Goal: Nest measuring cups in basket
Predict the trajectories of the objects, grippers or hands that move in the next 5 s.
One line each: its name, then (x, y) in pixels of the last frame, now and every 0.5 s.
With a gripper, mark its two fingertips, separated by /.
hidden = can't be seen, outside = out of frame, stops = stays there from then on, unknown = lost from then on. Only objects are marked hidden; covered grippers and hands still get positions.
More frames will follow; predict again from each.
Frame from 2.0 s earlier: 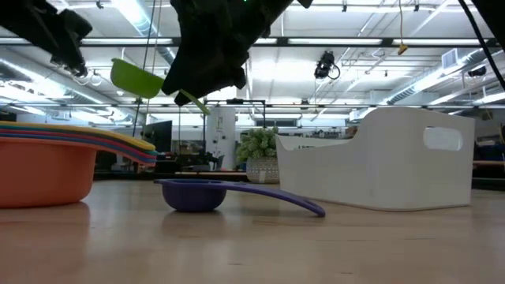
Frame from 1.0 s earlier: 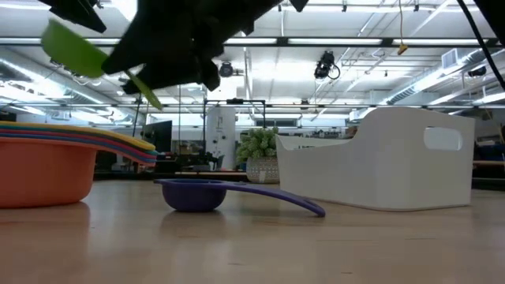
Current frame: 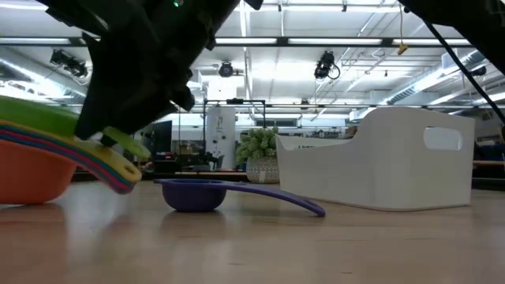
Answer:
green measuring cup: (49, 124) (39, 98) (27, 77) (42, 71) (78, 77) (108, 83) (110, 85) (113, 87) (118, 87) (123, 88) (125, 95)
purple measuring cup: (221, 196) (221, 196) (221, 196) (221, 196) (221, 196) (221, 196) (221, 196) (221, 196) (221, 196) (223, 196) (233, 196)
stack of nested measuring cups with orange outer cup: (30, 160) (22, 161) (20, 162) (20, 162) (20, 162) (20, 162) (20, 162) (35, 162) (72, 162) (102, 162) (104, 159)
robot's left gripper: (100, 32)/(86, 18) (100, 32)/(86, 19) (99, 13)/outside (106, 1)/outside (45, 72)/(20, 57) outside outside outside (42, 167)/(10, 172) (85, 180)/(62, 186) (108, 182)/(88, 189)
robot's right gripper: (79, 134)/(103, 141) (76, 122)/(98, 131) (63, 86)/(85, 100) (49, 82)/(70, 96) (100, 107)/(113, 114) (144, 99)/(153, 102) (142, 99)/(152, 102) (136, 95)/(146, 99) (146, 91)/(155, 97) (161, 97)/(168, 103) (163, 89)/(173, 101)

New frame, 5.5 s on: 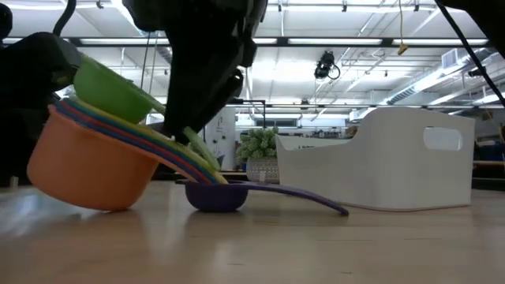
green measuring cup: (128, 101) (124, 92) (113, 80) (95, 74) (102, 115) (106, 129) stops
stack of nested measuring cups with orange outer cup: (107, 155) (89, 163) stops
robot's left gripper: (107, 181)/(85, 189) (98, 181)/(76, 188) (85, 157)/(58, 156) (78, 157)/(48, 156) (76, 146)/(46, 143) (83, 118)/(55, 113) (82, 110)/(55, 107) (84, 107)/(58, 103) (87, 75)/(58, 63) (90, 39)/(59, 18) (90, 40)/(59, 20)
robot's right gripper: (171, 134)/(181, 142) (167, 113)/(176, 124) (162, 106)/(171, 119) (149, 100)/(157, 113) (157, 105)/(165, 120) (184, 81)/(190, 97) (269, 154)/(266, 153) (268, 178)/(272, 164) (287, 110)/(287, 108) (265, 156)/(272, 153) (262, 197)/(274, 187)

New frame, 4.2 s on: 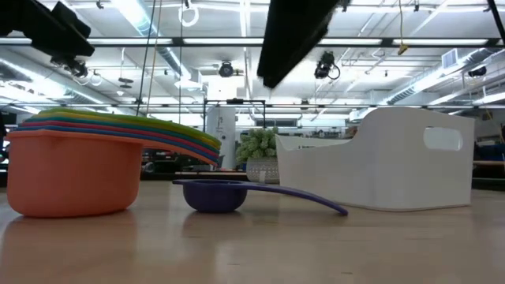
purple measuring cup: (241, 196) (241, 196) (241, 196) (248, 195) (267, 194) (287, 152) (262, 103) (182, 20) (142, 0) hidden (114, 71)
robot's left gripper: (90, 53)/(62, 36) (90, 40)/(59, 19) (90, 43)/(59, 23) (80, 46)/(45, 24) (79, 48)/(43, 27) (78, 50)/(43, 29) (78, 50)/(43, 29) (78, 50)/(42, 29) (12, 86)/outside outside outside
robot's right gripper: (266, 83)/(270, 90) (257, 175)/(269, 169) (270, 209)/(280, 196) (280, 213)/(285, 204) (311, 212)/(310, 202) (329, 169)/(327, 166) (297, 121)/(298, 127) (209, 39)/(217, 57) (164, 9)/(173, 30) outside (134, 70)/(148, 84)

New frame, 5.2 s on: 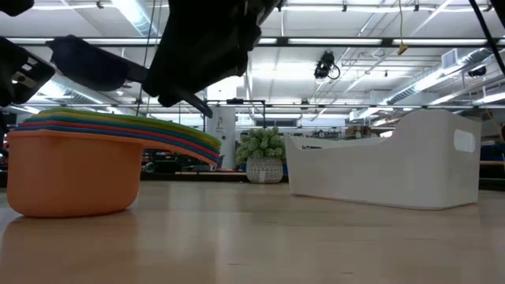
green measuring cup: (106, 129) (106, 129) (85, 127) (75, 128) (89, 129) (138, 131) (193, 133) (209, 134) (212, 134) stops
purple measuring cup: (114, 71) (104, 69) (112, 100) (108, 75) (116, 68) (144, 90) (179, 99) (204, 98) (218, 105) (221, 128) (222, 127)
stack of nested measuring cups with orange outer cup: (89, 163) (89, 163) (69, 158) (60, 160) (76, 162) (126, 162) (183, 162) (200, 163) (204, 163) stops
robot's left gripper: outside (9, 102)/outside (10, 103)/outside (8, 105)/outside outside (55, 193)/(11, 199) (136, 188)/(117, 194) (151, 183)/(134, 186) (154, 175)/(136, 175) (152, 174)/(133, 172) (137, 174)/(112, 174)
robot's right gripper: (151, 95)/(164, 104) (145, 93)/(157, 105) (149, 125)/(161, 135) (149, 114)/(161, 127) (144, 85)/(156, 100) (166, 98)/(174, 111) (233, 124)/(233, 131) (250, 108)/(251, 117) (255, 115)/(263, 125) (254, 114)/(264, 126) (266, 109)/(271, 117)

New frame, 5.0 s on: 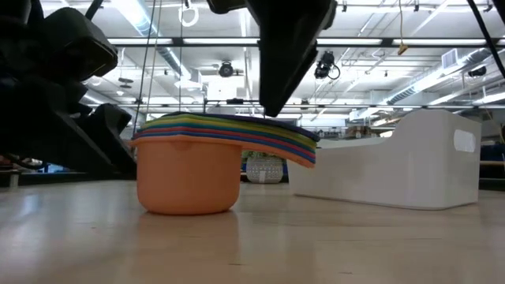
green measuring cup: (213, 133) (213, 133) (213, 133) (213, 133) (213, 133) (214, 133) (208, 133) (201, 133) (196, 131) stops
purple measuring cup: (222, 127) (222, 127) (222, 127) (222, 126) (222, 126) (222, 126) (216, 126) (210, 126) (205, 124) stops
stack of nested measuring cups with orange outer cup: (204, 163) (204, 163) (204, 163) (204, 163) (204, 163) (204, 163) (199, 163) (193, 163) (189, 160) stops
robot's left gripper: (137, 174)/(112, 174) (117, 152)/(89, 147) (112, 152)/(82, 146) (110, 153)/(79, 147) (109, 154)/(79, 148) (102, 154)/(67, 146) (98, 153)/(62, 145) (127, 166)/(99, 161) (126, 169)/(97, 166) (123, 174)/(92, 172) (128, 176)/(101, 176)
robot's right gripper: (266, 109)/(271, 117) (249, 96)/(259, 114) (271, 169)/(270, 166) (283, 169)/(279, 172) (295, 165)/(285, 173) (274, 143)/(271, 156) (254, 167)/(256, 173) (250, 187)/(251, 188) (243, 164)/(245, 168) (245, 163)/(249, 166) (215, 144)/(230, 155)

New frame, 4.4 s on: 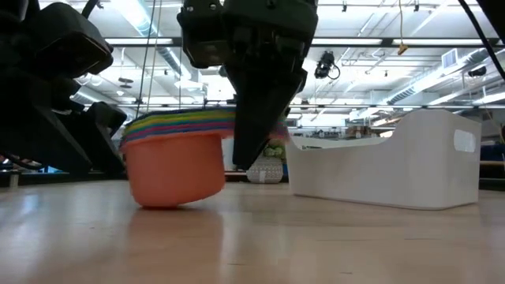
green measuring cup: (193, 127) (195, 130) (196, 132) (197, 135) (194, 133) (191, 131) (188, 129) (178, 125) (171, 129) (214, 129) (263, 101)
purple measuring cup: (201, 120) (202, 123) (203, 126) (204, 129) (201, 127) (197, 125) (194, 123) (185, 118) (178, 123) (222, 125) (271, 97)
stack of nested measuring cups with orange outer cup: (187, 156) (187, 158) (187, 160) (187, 163) (185, 161) (182, 159) (181, 158) (170, 155) (163, 158) (203, 152) (250, 121)
robot's left gripper: (121, 174)/(90, 172) (121, 179)/(91, 178) (135, 169)/(111, 168) (134, 170)/(109, 170) (132, 172)/(106, 173) (123, 156)/(97, 153) (117, 175)/(93, 174) (140, 178)/(107, 178) (153, 198)/(109, 205) (189, 185)/(152, 187) (228, 151)/(201, 146)
robot's right gripper: (240, 166)/(244, 169) (222, 147)/(234, 156) (227, 154)/(237, 159) (233, 157)/(238, 159) (235, 142)/(240, 146) (234, 141)/(237, 145) (233, 145)/(238, 148) (223, 140)/(232, 146) (217, 146)/(226, 151) (251, 159)/(259, 160) (293, 132)/(297, 132)

